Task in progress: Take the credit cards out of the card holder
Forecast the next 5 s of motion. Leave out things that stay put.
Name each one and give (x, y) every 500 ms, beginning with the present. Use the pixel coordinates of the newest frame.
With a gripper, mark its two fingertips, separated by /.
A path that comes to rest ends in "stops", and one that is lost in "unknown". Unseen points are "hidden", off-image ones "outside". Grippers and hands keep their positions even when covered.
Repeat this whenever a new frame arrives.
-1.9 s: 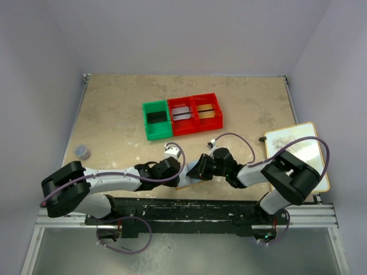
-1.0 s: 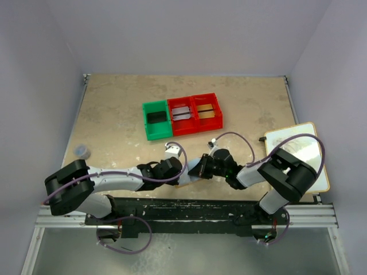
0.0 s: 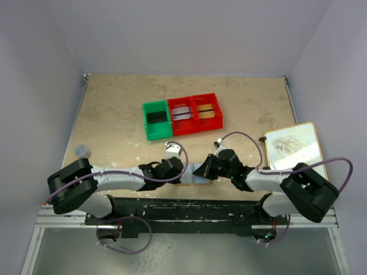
tan card holder: (194, 174) (193, 173) (192, 172) (191, 171) (189, 169) (188, 168) (188, 168) (187, 169) (187, 170) (189, 173) (191, 174)
right gripper: (193, 172)/(194, 174) (188, 172)/(191, 176) (188, 172)/(190, 175) (188, 172)/(190, 174) (186, 169)/(190, 173) (186, 168)/(189, 172) (186, 168)/(189, 171) (186, 169)/(188, 171) (186, 170)/(188, 173) (187, 173)/(189, 175) (186, 169)/(191, 172)

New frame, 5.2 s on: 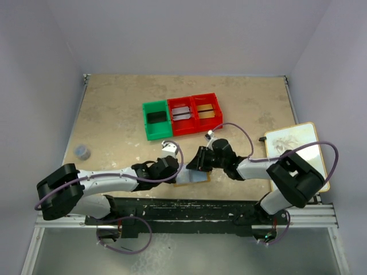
silver credit card: (185, 175) (185, 174) (185, 174) (186, 173) (188, 173) (191, 173) (192, 173) (192, 173) (192, 173) (193, 173) (197, 170)
left gripper: (175, 181)/(175, 178) (178, 179)/(177, 175) (177, 179)/(176, 176) (177, 180)/(177, 177) (178, 180)/(178, 176) (179, 179)/(179, 176) (183, 175)/(183, 171) (186, 174)/(186, 171) (186, 176)/(186, 172) (184, 177)/(185, 173) (180, 178)/(181, 175)
right gripper: (186, 167)/(193, 170) (185, 169)/(192, 172) (185, 170)/(192, 173) (187, 169)/(190, 171) (190, 169)/(192, 171) (195, 171)/(196, 172) (196, 171)/(197, 173) (196, 171)/(197, 173) (195, 171)/(197, 174) (193, 173)/(196, 175) (196, 170)/(197, 172)

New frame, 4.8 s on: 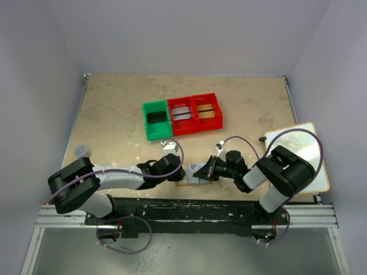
silver credit card: (194, 174) (200, 162) (198, 137) (179, 113) hidden hidden hidden (181, 115) stops
left gripper: (183, 178)/(183, 175) (175, 178)/(175, 172) (159, 173)/(156, 162) (150, 174)/(145, 161) (146, 168)/(137, 151) (143, 164)/(131, 147) (141, 162)/(128, 147) (142, 163)/(129, 147) (146, 164)/(134, 148) (151, 164)/(140, 148) (152, 167)/(143, 149)
right gripper: (193, 174)/(194, 176) (199, 163)/(200, 165) (198, 139)/(199, 141) (182, 116)/(184, 118) (175, 117)/(177, 120) (175, 117)/(177, 120) (175, 117)/(177, 120) (175, 116)/(177, 119) (174, 111)/(178, 115) (180, 104)/(188, 115) (195, 143)/(204, 145)

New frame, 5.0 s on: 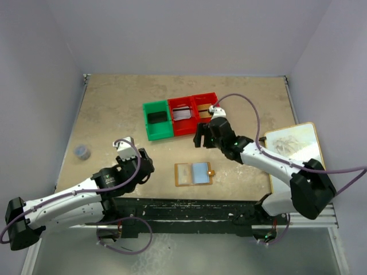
left gripper: (153, 167)/(143, 150) (147, 164)/(135, 148) (147, 164)/(135, 148) (148, 164)/(136, 149) (160, 167)/(149, 150) (169, 172)/(162, 161) (177, 179)/(173, 172) (180, 181)/(178, 177) (173, 176)/(167, 169) (159, 169)/(148, 158) (157, 173)/(148, 161)
right gripper: (196, 146)/(205, 147) (176, 173)/(185, 174) (174, 175)/(183, 176) (176, 176)/(183, 176) (177, 176)/(185, 177) (179, 173)/(187, 176) (180, 171)/(190, 175) (181, 168)/(192, 173) (180, 169)/(190, 172) (176, 170)/(185, 171) (176, 173)/(184, 174)

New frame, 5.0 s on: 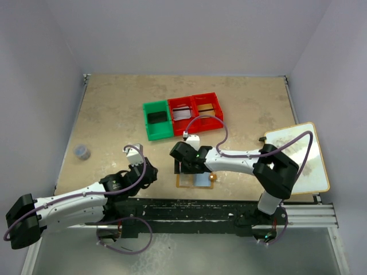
tan card holder: (195, 177) (194, 177) (194, 177) (194, 177) (192, 177) (189, 176) (189, 176) (189, 177) (193, 178) (202, 180) (202, 180)
left gripper: (157, 173)/(148, 162) (157, 173)/(148, 162) (157, 174)/(149, 162) (158, 173)/(149, 161) (166, 173)/(155, 160) (176, 173)/(164, 161) (177, 178)/(173, 174) (182, 180)/(178, 176) (190, 179)/(186, 175) (208, 182)/(202, 174) (209, 182)/(203, 173)
right gripper: (176, 173)/(184, 174) (177, 175)/(185, 176) (176, 175)/(184, 176) (179, 176)/(186, 176) (179, 175)/(186, 176) (177, 173)/(185, 175) (175, 172)/(185, 175) (177, 170)/(187, 174) (188, 168)/(200, 172) (212, 167)/(224, 177) (211, 170)/(223, 178)

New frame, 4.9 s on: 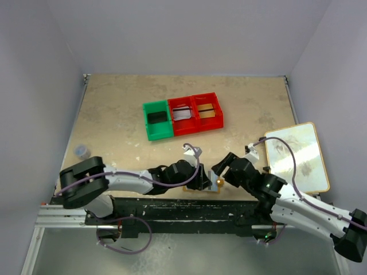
gold credit card: (206, 180) (206, 180) (206, 180) (205, 180) (204, 180) (204, 180) (203, 180) (202, 180) (200, 180) (199, 180) (197, 179)
left gripper: (212, 184)/(206, 176) (195, 173)/(186, 161) (199, 180)/(192, 170) (202, 180)/(194, 172) (203, 181)/(197, 175) (203, 182)/(199, 178) (202, 183)/(199, 179) (201, 183)/(198, 180) (200, 183)/(198, 180) (199, 182)/(198, 180) (197, 181)/(195, 179)
right gripper: (213, 170)/(224, 178) (204, 173)/(215, 180) (206, 176)/(216, 181) (207, 177)/(216, 182) (208, 178)/(216, 182) (208, 178)/(216, 183) (210, 179)/(216, 184) (208, 179)/(214, 183) (206, 179)/(211, 183) stops

